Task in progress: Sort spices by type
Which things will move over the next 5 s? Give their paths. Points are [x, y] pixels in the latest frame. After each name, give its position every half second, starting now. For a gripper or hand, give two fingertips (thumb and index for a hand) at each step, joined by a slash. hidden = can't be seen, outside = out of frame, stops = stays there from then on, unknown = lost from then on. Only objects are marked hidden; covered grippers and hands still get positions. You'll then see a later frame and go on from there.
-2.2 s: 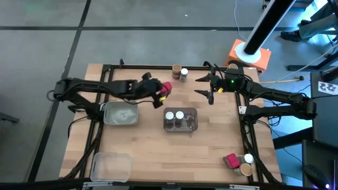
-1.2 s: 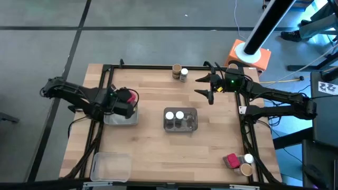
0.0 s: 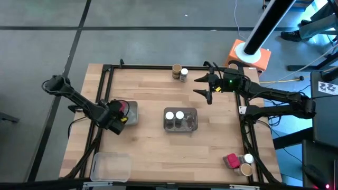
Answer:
robot's left gripper: [116, 105]/[121, 109] [117, 106]/[123, 111] [122, 100]/[128, 106] [142, 90]/[147, 97] [154, 85]/[158, 94] [155, 77]/[159, 87] stops
robot's right gripper: [193, 90]/[194, 81] [193, 90]/[194, 81] [193, 90]/[194, 81] [192, 90]/[194, 81] [190, 85]/[193, 77] [198, 78]/[203, 70] [210, 73]/[218, 69] [224, 71]/[233, 69] [227, 73]/[233, 72] [232, 73]/[233, 73] [233, 75]/[234, 75]

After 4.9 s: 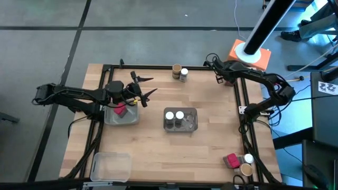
red-lidded spice container: [231, 81] [231, 81] [226, 83] [217, 87] [211, 91] stops
robot's right gripper: [234, 75]/[234, 75] [232, 77]/[232, 77] [226, 81]/[226, 81] [216, 86]/[216, 85] [215, 86]/[215, 86] [218, 83]/[218, 82] [215, 84]/[215, 83] [211, 88]/[215, 84] [210, 91]/[217, 82] [211, 94]/[216, 84] [211, 95]/[216, 85]

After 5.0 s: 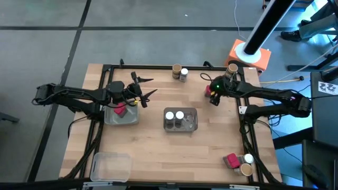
red-lidded spice container: [210, 91] [209, 91] [203, 91] [198, 90] [192, 90] [186, 94] [180, 97] [175, 99] [175, 100] [174, 100] [168, 96]
robot's left gripper: [154, 79]/[157, 89] [154, 79]/[157, 89] [154, 79]/[157, 89] [154, 79]/[157, 89] [154, 79]/[158, 89] [158, 87]/[160, 97] [167, 91]/[168, 101] [175, 95]/[175, 105] [177, 96]/[177, 104] [177, 97]/[177, 103] [170, 92]/[171, 98]
robot's right gripper: [211, 95]/[216, 85] [209, 97]/[214, 88] [209, 96]/[211, 91] [202, 92]/[205, 87] [190, 95]/[191, 89] [182, 103]/[183, 96] [175, 104]/[176, 97] [174, 104]/[175, 97] [173, 105]/[174, 98] [172, 105]/[174, 97] [183, 106]/[184, 96]

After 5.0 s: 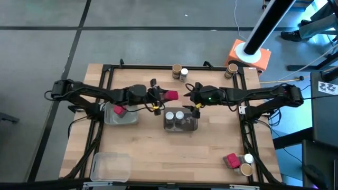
red-lidded spice container: [168, 96] [154, 100] [140, 103] [130, 106] [129, 106] [129, 106] [128, 105] [128, 106] [129, 108] stops
robot's left gripper: [170, 92]/[171, 98] [154, 94]/[155, 100] [137, 99]/[139, 105] [131, 103]/[134, 108] [129, 104]/[133, 108] [129, 103]/[132, 108] [127, 102]/[131, 106] [127, 102]/[131, 107] [128, 104]/[133, 111] [133, 105]/[136, 113] [143, 105]/[146, 114]

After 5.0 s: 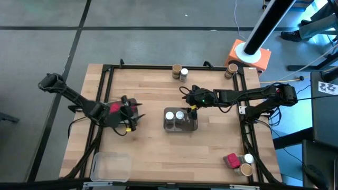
white-lidded spice jar: [184, 75] [184, 75] [184, 75] [184, 75] [184, 75] [184, 75] [184, 75] [184, 75] [183, 75] [187, 75] [190, 82]
human hand: outside outside outside [207, 188]/[212, 185] [203, 186]/[208, 181] [201, 185]/[205, 179] [200, 185]/[204, 178] [199, 184]/[203, 178] [199, 185]/[203, 178] outside outside
robot's left gripper: [143, 105]/[146, 114] [157, 106]/[158, 116] [159, 107]/[160, 116] [157, 106]/[158, 115] stops
robot's right gripper: [181, 108]/[182, 98] [182, 97]/[186, 88] [187, 84]/[192, 77] [185, 75]/[190, 68] [182, 72]/[187, 65] [181, 74]/[186, 67] [181, 74]/[185, 68] [181, 76]/[185, 70] [181, 75]/[184, 70] [185, 75]/[188, 69] [188, 83]/[191, 76]

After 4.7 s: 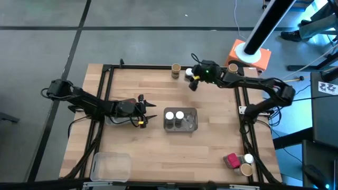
white-lidded spice jar: [189, 75] [191, 87] [192, 105] [190, 114] [188, 116] [188, 117] stops
robot's right gripper: [186, 76]/[189, 71] [189, 89]/[191, 82] [189, 110]/[190, 103] [188, 118]/[188, 110] [186, 118]/[187, 111] [186, 120]/[187, 113] [186, 119]/[187, 112] [187, 120]/[188, 113] [186, 121]/[188, 111] [186, 120]/[188, 109] [185, 102]/[191, 90]

